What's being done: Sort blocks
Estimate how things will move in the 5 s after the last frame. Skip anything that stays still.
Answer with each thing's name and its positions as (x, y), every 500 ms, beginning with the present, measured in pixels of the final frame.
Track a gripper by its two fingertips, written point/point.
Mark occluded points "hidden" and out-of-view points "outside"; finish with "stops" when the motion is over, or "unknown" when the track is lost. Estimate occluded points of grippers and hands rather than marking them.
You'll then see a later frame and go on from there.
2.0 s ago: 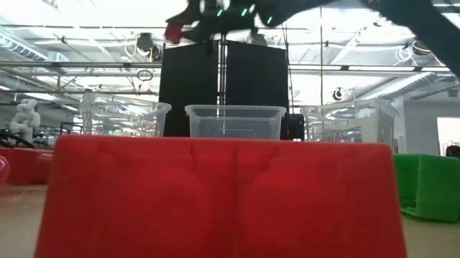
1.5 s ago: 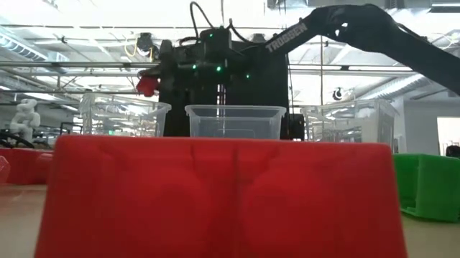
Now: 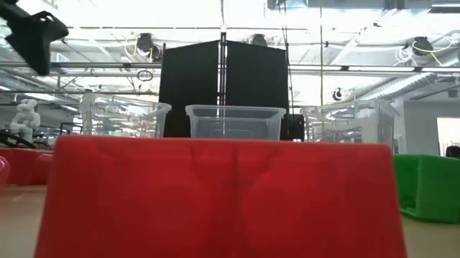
robot's left gripper: (43, 75)/outside (28, 109)/outside (22, 148)/outside (2, 176)/outside (0, 174)/outside (91, 72)/(76, 69) outside outside outside stops

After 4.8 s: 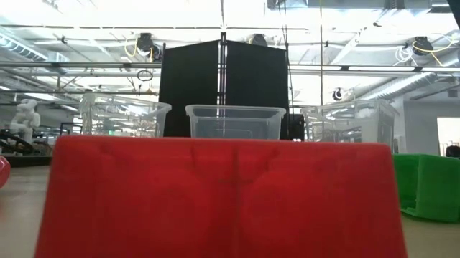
red block: hidden hidden hidden hidden hidden hidden hidden (138, 77) (143, 107) hidden hidden
robot's right gripper: outside outside outside outside outside outside outside (130, 63)/(136, 70) (136, 96)/(144, 102) (132, 65)/(145, 77) outside

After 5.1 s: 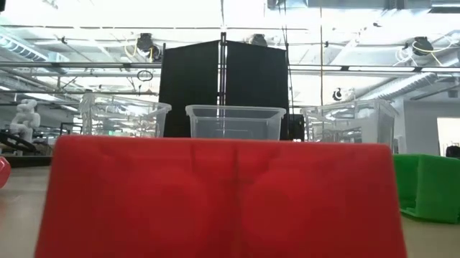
green block: hidden hidden hidden hidden hidden hidden (318, 1) (336, 79) (344, 110) hidden hidden
robot's right gripper: outside (274, 62)/(263, 68) (255, 134)/(244, 133) (260, 172)/(252, 170) (263, 167)/(258, 166) (244, 67)/(243, 70) (308, 1)/(313, 4) (328, 83)/(335, 84) (333, 113)/(344, 114) (310, 66)/(325, 76) (275, 12)/(288, 34)

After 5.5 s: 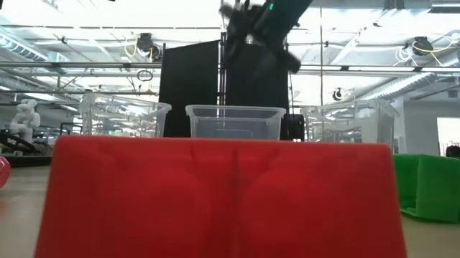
long green block: hidden hidden hidden hidden (236, 52) (267, 68) (304, 88) (342, 108) hidden hidden hidden
robot's right gripper: (221, 70)/(245, 85) (214, 122)/(242, 130) (216, 159)/(242, 164) (225, 166)/(235, 168) (204, 67)/(212, 71) (291, 31)/(297, 32) (328, 61)/(334, 61) (331, 114)/(338, 114) (335, 131)/(343, 132) (322, 113)/(336, 117) outside/(299, 13)

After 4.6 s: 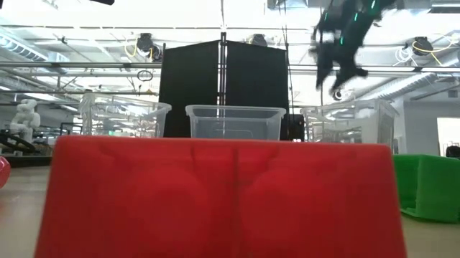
blue block: hidden hidden hidden hidden hidden (241, 145) (239, 142) (220, 95) (211, 59) (228, 101) (230, 122)
robot's right gripper: (316, 91)/(329, 96) outside/(290, 8) (240, 5)/(231, 29) (230, 68)/(211, 78) (241, 155)/(214, 152) (239, 185)/(214, 175) (232, 183)/(223, 177) (197, 90)/(194, 92) (198, 55)/(201, 57) (219, 107)/(223, 108) (224, 132)/(230, 133)

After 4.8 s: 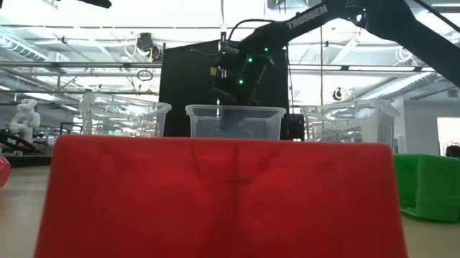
robot's left gripper: (109, 7)/outside (109, 7)/outside (109, 8)/outside (109, 9)/outside (106, 10)/outside (103, 12)/outside (100, 13)/outside (102, 8)/outside stops
robot's right gripper: (224, 129)/(228, 129) (225, 122)/(236, 123) outside/(250, 11) (259, 21)/(267, 30) (240, 79)/(248, 80) outside outside outside (302, 45)/(310, 67) (273, 126)/(287, 130) (293, 197)/(304, 192)

